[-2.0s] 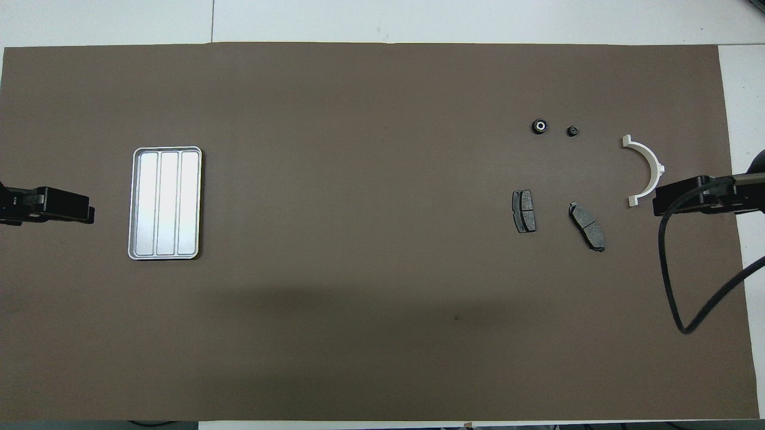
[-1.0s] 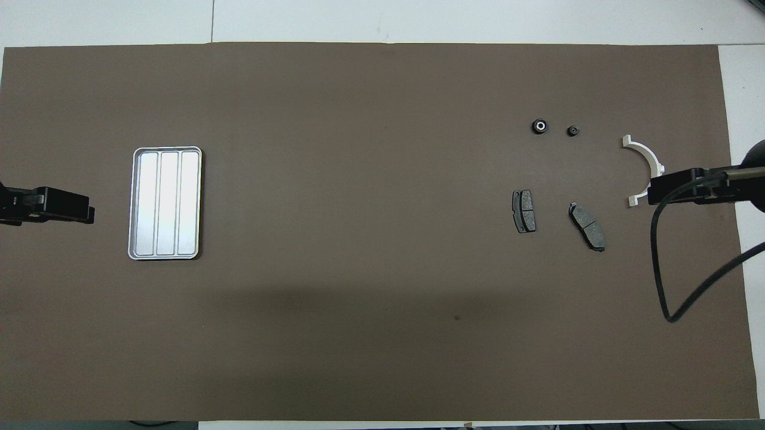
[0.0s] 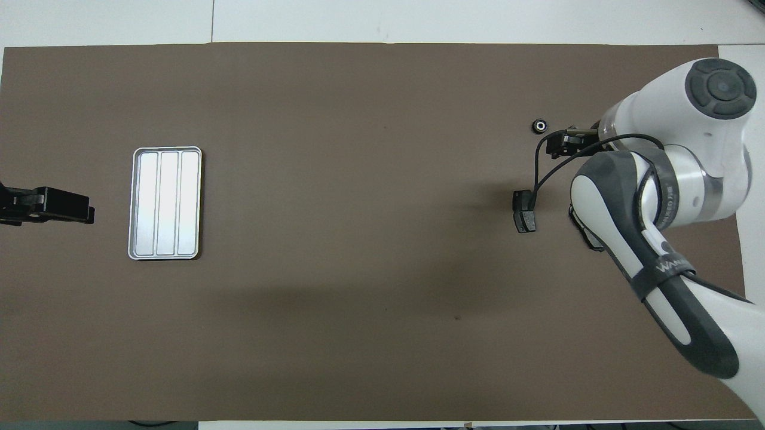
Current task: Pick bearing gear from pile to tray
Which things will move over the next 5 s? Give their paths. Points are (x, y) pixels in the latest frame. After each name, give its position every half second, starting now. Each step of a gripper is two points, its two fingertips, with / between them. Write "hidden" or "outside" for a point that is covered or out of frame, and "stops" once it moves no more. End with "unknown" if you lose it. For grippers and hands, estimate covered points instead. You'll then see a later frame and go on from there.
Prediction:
robot's right gripper: (600, 158)/(553, 152) (567, 142)/(526, 131) (562, 136)/(523, 124) (549, 130)/(529, 122) (548, 133)/(534, 128) (565, 136)/(547, 132) (453, 193)/(433, 184) (362, 234)/(347, 223) (349, 235)/(337, 226) (351, 229)/(339, 219) (371, 223)/(344, 201)

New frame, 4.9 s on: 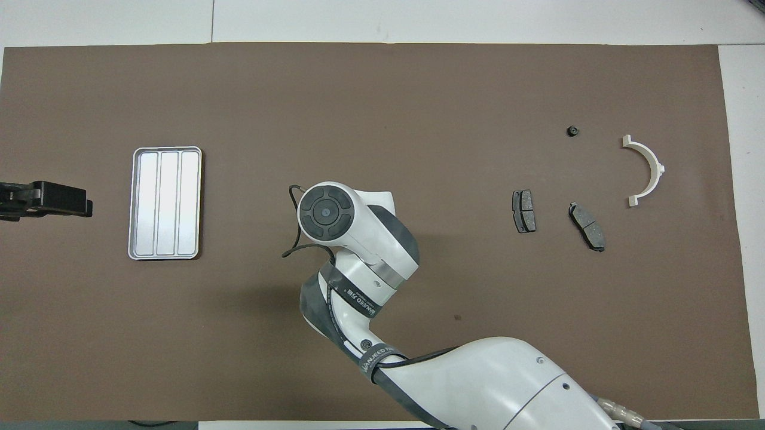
larger black bearing gear: hidden (343, 226) (343, 226) (343, 226) hidden hidden hidden hidden (109, 164) (135, 187) (161, 217)
robot's left gripper: (83, 208)/(14, 212) (140, 190)/(77, 202) (301, 189)/(252, 202) (351, 199)/(311, 214) (360, 210)/(321, 224) (358, 216)/(320, 231) (354, 220)/(332, 229) (301, 184)/(285, 188) (128, 155)/(108, 156) (144, 199)/(127, 200) (161, 219)/(144, 220)
robot's right gripper: (361, 228)/(339, 211) (492, 163)/(446, 139) (605, 133)/(558, 119) (597, 132)/(555, 121) (596, 134)/(560, 124) (582, 133)/(555, 125) (580, 133)/(560, 126) (576, 131)/(567, 128) (589, 139)/(577, 136) (526, 172)/(511, 168) (382, 227)/(370, 220)

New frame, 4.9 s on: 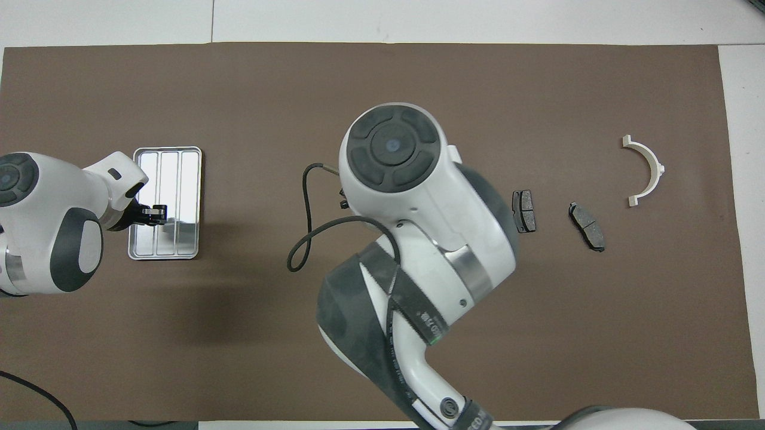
larger black bearing gear: (160, 215) (167, 224) (169, 228) (169, 228) hidden hidden (169, 228) stops
robot's left gripper: (158, 217)/(141, 217) (168, 227)/(152, 228) (173, 227)/(158, 228) (180, 225)/(155, 227) (237, 192)/(192, 200) (357, 227)/(314, 242) (365, 220)/(326, 235) (370, 221)/(335, 235) (372, 225)/(345, 236) (365, 227)/(348, 234) (309, 183)/(298, 186)
robot's right gripper: (397, 219)/(385, 213) (371, 238)/(361, 232) (365, 236)/(356, 231) (371, 236)/(352, 224) (418, 192)/(380, 165) (561, 137)/(509, 129) (626, 126)/(572, 122) (646, 124)/(591, 121) (692, 148)/(627, 149) (722, 202)/(649, 205) (718, 210)/(647, 212)

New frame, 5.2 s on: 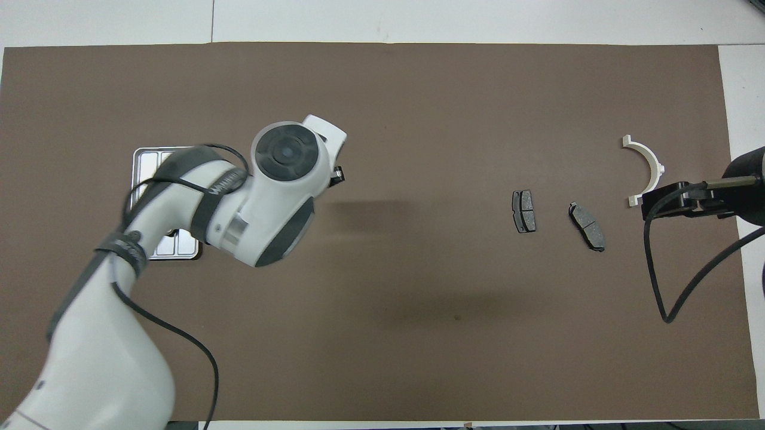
smaller black bearing gear: hidden hidden (150, 164) (167, 179) stops
robot's left gripper: (240, 149)/(227, 151) (123, 150)/(111, 151) (162, 172)/(151, 174) (173, 175)/(158, 178) (154, 140)/(107, 147) (74, 140)/(12, 153) (83, 193)/(16, 203) (81, 232)/(12, 241) (97, 230)/(29, 237) (98, 236)/(29, 243) (98, 236)/(30, 243)

